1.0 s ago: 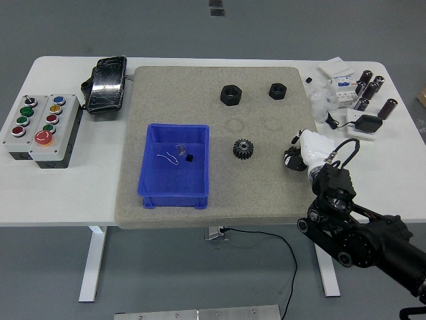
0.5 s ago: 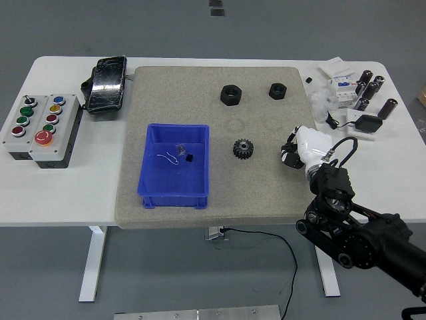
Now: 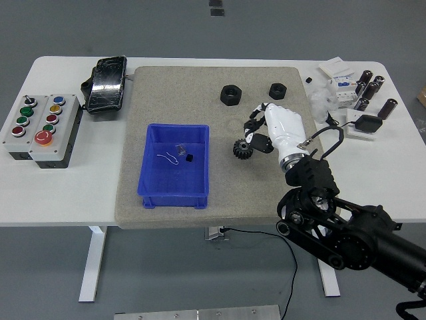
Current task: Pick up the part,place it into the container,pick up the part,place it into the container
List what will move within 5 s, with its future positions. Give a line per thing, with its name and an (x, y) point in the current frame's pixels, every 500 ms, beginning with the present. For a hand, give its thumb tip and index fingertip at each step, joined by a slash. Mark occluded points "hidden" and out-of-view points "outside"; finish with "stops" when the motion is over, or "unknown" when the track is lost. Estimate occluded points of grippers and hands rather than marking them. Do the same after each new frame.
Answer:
small black gear: (252, 127) (180, 148) (175, 186) (174, 193) stops
large black gear: (243, 149) (243, 149) (243, 149) (243, 149) (243, 149) (242, 149) (243, 151) (244, 130) (207, 136) (188, 152) (180, 172)
white and black robot hand: (247, 135)/(250, 119) (179, 153)/(178, 138) (192, 138)/(201, 115) (229, 151)/(241, 127) (236, 159)/(246, 137) (236, 155)/(241, 137) (237, 157)/(242, 139) (238, 137)/(243, 119) (204, 147)/(206, 124) (186, 164)/(185, 140) (179, 170)/(181, 143)

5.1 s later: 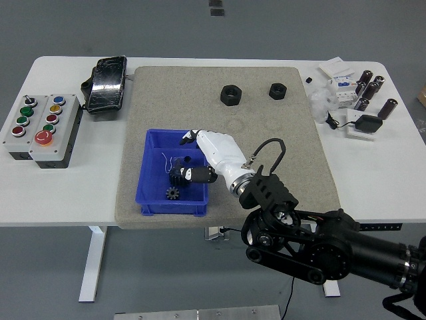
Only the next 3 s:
large black gear: (178, 176) (178, 186) stops
white and black robot hand: (178, 171)/(180, 143) (196, 132)/(206, 107) (290, 109)/(300, 97) (355, 111)/(358, 88) (373, 112)/(373, 86) (385, 110)/(386, 88) (390, 109)/(390, 87)

